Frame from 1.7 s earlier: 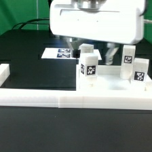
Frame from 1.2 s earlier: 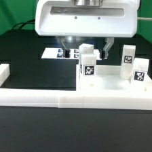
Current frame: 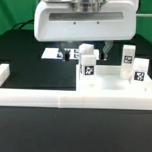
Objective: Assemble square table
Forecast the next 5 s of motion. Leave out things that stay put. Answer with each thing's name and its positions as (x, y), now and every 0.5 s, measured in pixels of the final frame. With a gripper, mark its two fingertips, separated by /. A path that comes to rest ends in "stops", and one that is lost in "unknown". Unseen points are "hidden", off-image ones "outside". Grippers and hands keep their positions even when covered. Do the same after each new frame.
white table leg with tags: (88, 71) (88, 71) (88, 71) (87, 71) (89, 71) (89, 71) (88, 71) (88, 71) (88, 71) (85, 71) (83, 71)
gripper: (69, 61)/(99, 60) (70, 63)/(100, 63) (78, 64)/(93, 64) (79, 63)/(92, 65) (82, 64)/(87, 68) (83, 64)/(84, 68) (82, 63)/(95, 69) (78, 63)/(99, 68) (72, 63)/(102, 63) (75, 63)/(95, 63) (79, 64)/(90, 65)

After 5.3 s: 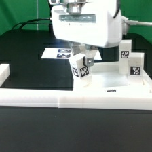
white table leg with tags: (81, 71) (82, 70) (85, 71) (87, 72) (87, 72) (87, 72) (86, 72) (87, 72) (88, 73) stops
white square tabletop with legs: (109, 78) (110, 78) (111, 79) (111, 80) (111, 80) (111, 80) (111, 80) (112, 80) stops
gripper: (80, 63)/(86, 65) (84, 63)/(86, 65) (98, 66)/(92, 69) (97, 64)/(98, 71) (90, 65)/(106, 71) (73, 66)/(99, 69) (80, 67)/(91, 69) (84, 66)/(87, 69) (88, 66)/(86, 70) (85, 65)/(91, 72) (77, 65)/(98, 71)

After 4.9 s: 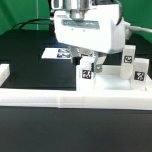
white table leg with tags: (87, 73) (86, 73) (85, 73) (86, 72) (89, 73) (89, 74) (89, 74) (89, 74) (88, 74) (86, 73) (82, 71)
white square tabletop with legs: (113, 80) (112, 80) (112, 80) (112, 79) (113, 80) (113, 80) (113, 80) (113, 80) (113, 80) (111, 79) (108, 76)
gripper: (77, 65)/(95, 71) (71, 66)/(99, 69) (79, 67)/(90, 69) (82, 66)/(88, 69) (90, 66)/(87, 69) (92, 67)/(86, 70) (87, 65)/(90, 72) (82, 66)/(96, 72) (74, 68)/(101, 72) (82, 69)/(93, 71) (82, 68)/(86, 71)

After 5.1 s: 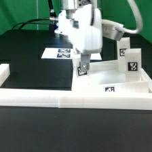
white table leg with tags: (81, 70) (84, 69) (82, 71) stops
white square tabletop with legs: (108, 76) (110, 76) (108, 79) stops
gripper: (81, 67)/(84, 70) (89, 67)/(86, 71) (88, 69)/(83, 73) (89, 69)/(81, 73) (90, 69)/(81, 73) (87, 66)/(83, 74) (81, 66)/(94, 74) (74, 66)/(97, 73) (80, 68)/(90, 72) (79, 67)/(89, 71) (76, 66)/(92, 73)

